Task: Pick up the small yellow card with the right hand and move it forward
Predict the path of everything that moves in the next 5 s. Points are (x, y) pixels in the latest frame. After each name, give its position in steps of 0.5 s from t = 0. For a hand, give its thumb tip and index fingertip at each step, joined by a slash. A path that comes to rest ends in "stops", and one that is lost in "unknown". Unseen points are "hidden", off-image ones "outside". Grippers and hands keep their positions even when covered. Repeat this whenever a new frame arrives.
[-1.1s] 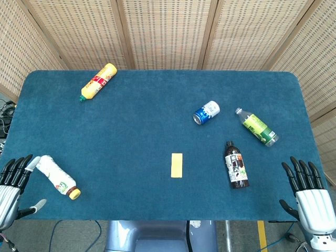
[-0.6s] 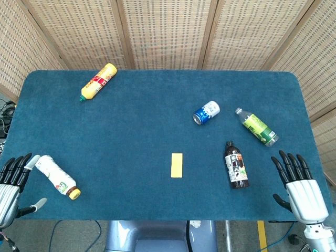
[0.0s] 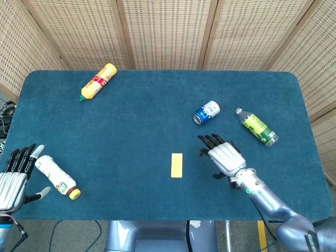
right robot hand: (213, 176)/(201, 155) (186, 179)/(174, 162) (180, 179)/(170, 165) (177, 176)/(169, 165) (175, 173)/(170, 165) (177, 167)/(171, 158) (177, 174)/(170, 163) (173, 175)/(169, 167) (175, 170)/(171, 164) (175, 168)/(171, 164) (177, 160)/(174, 156)

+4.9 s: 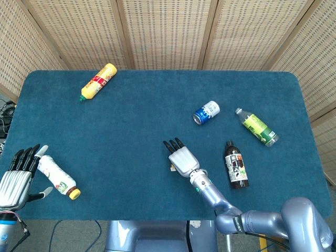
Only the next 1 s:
small yellow card: (176, 163) (182, 143) (162, 150)
right robot hand: (175, 165)/(172, 161) (187, 140)/(184, 136) (169, 150)/(168, 146)

